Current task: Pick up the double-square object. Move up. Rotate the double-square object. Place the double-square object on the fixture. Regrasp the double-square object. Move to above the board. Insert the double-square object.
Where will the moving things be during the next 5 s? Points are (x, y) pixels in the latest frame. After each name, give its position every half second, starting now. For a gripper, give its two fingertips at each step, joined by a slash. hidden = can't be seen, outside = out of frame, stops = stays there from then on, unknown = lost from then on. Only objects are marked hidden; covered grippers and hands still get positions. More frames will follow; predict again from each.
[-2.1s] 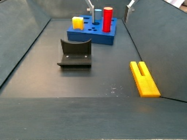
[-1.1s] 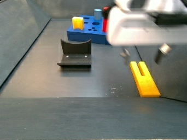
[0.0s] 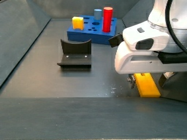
yellow two-pronged double-square block: (145, 79) (143, 79) (142, 79) (139, 79) (134, 78) (133, 77) (133, 77) (133, 69) (131, 58) (126, 49) (129, 49)
gripper: (133, 86)/(159, 85) (128, 87)/(154, 86) (130, 87)/(156, 86) (121, 87)/(146, 86) (124, 87)/(140, 86) (127, 86)/(138, 86) (128, 86)/(139, 86) (129, 80)/(141, 80) (125, 68)/(136, 68) (120, 58)/(131, 58) (121, 57)/(131, 59)

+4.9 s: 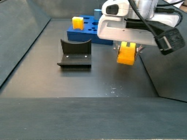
yellow two-pronged double-square block: (128, 49) (133, 49) (137, 50) (139, 53) (140, 56) (140, 60) (139, 62) (137, 64) (134, 65) (130, 67) (127, 74)
gripper: (120, 57)/(131, 58) (121, 56)/(131, 59) (122, 55)/(130, 60) (123, 55)/(128, 61) (125, 55)/(126, 61) (127, 55)/(125, 61) (128, 55)/(123, 60) (129, 56)/(122, 59) (130, 57)/(121, 58) (130, 60)/(121, 61) (134, 66)/(113, 67)

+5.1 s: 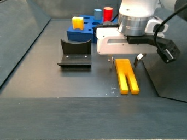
gripper: (134, 66)/(113, 66) (137, 56)/(115, 56) (141, 44)/(117, 45) (138, 45)/(119, 51) (134, 43)/(122, 53) (131, 42)/(126, 54) (127, 42)/(131, 55) (123, 42)/(135, 55) (120, 43)/(139, 53) (117, 45)/(141, 52) (116, 46)/(141, 50)

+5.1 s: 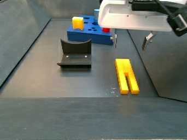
yellow two-pronged double-square block: (126, 75) (126, 75) (126, 75) (127, 74) (128, 69) (130, 63) (134, 51) (137, 38) (133, 28) (114, 27) (100, 26)
gripper: (116, 47)/(141, 49) (116, 49)/(141, 49) (115, 58)/(137, 58) (114, 66)/(135, 66) (119, 65)/(128, 65) (121, 56)/(131, 56) (123, 45)/(134, 45) (127, 30)/(139, 30) (119, 22)/(131, 23) (105, 21)/(116, 22) (93, 21)/(104, 22)

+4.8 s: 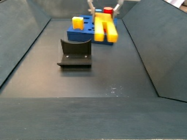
yellow two-pronged double-square block: (105, 27) (93, 24) (82, 18) (76, 18) (77, 19) (77, 25) (77, 39) (77, 44) stops
gripper: (97, 21)/(108, 22) (87, 19)/(98, 20) (77, 11)/(88, 12) (71, 10)/(81, 10) (72, 8)/(82, 8) (72, 13)/(82, 13) (73, 31)/(82, 31) (67, 33)/(87, 33) (64, 16)/(86, 16) outside outside

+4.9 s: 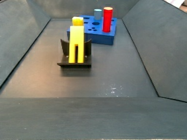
yellow two-pronged double-square block: (77, 44) (77, 44) (77, 44) (77, 44) (77, 44) (77, 44) (77, 44) (77, 44) (77, 44) (77, 42) (80, 29)
gripper: outside outside outside outside outside outside outside (64, 10)/(87, 8) (65, 26)/(87, 24) (72, 35)/(81, 34) (74, 21)/(84, 19)

